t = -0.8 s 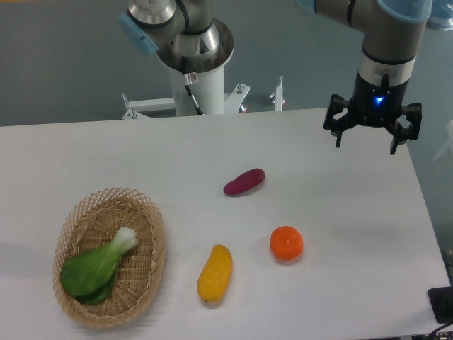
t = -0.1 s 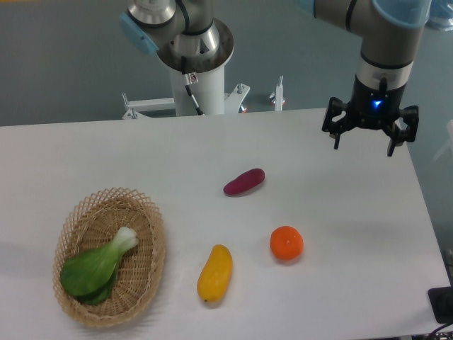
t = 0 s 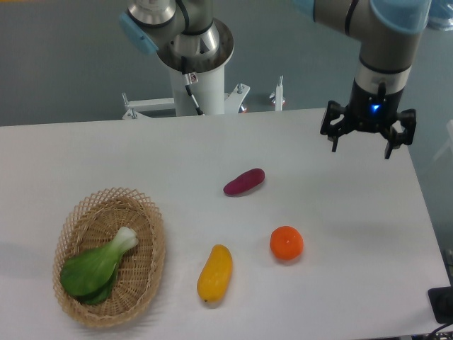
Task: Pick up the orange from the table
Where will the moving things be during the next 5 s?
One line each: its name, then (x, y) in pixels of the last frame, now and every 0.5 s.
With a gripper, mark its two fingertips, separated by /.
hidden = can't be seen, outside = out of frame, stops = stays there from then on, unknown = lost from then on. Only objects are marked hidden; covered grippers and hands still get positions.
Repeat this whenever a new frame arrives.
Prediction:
orange: (287, 243) (287, 243) (287, 243) (287, 243) (287, 243) (287, 243) (288, 243) (293, 244) (307, 226) (320, 206) (321, 200)
gripper: (385, 153)/(336, 147) (359, 193)/(314, 187) (341, 217)/(299, 212) (325, 229)/(285, 224) (307, 236)/(268, 234) (308, 241)/(270, 241) (306, 243)/(272, 243) (303, 243)/(276, 243) (330, 228)/(299, 227) (336, 204)/(306, 200) (337, 200)/(307, 196)

